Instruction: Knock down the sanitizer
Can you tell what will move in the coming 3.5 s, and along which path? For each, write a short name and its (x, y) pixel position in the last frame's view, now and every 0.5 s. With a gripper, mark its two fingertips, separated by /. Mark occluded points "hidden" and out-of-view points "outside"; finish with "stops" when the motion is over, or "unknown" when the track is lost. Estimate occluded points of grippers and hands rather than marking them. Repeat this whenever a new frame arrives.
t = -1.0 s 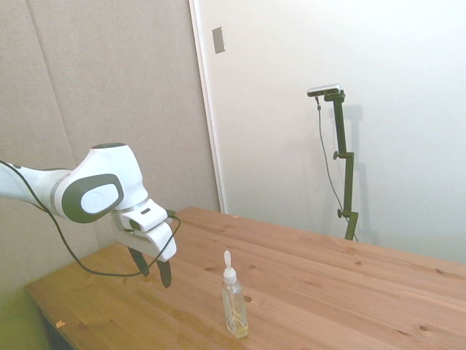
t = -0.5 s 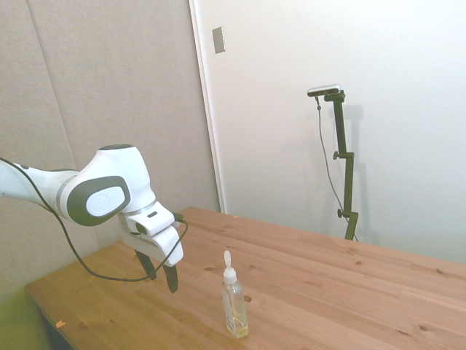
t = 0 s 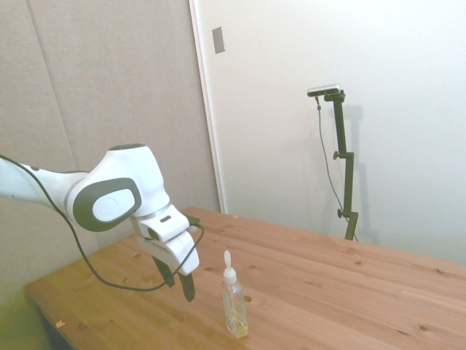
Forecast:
clear sanitizer pump bottle: (234, 301) (234, 301) (243, 301) (253, 301) (288, 320) stops
robot gripper: (171, 286)/(190, 301) (189, 297)/(200, 308) (211, 297)/(218, 304) (234, 297)/(236, 300) (259, 306)/(260, 307) (274, 311)/(276, 313) (275, 311)/(277, 312) (270, 308)/(272, 309)

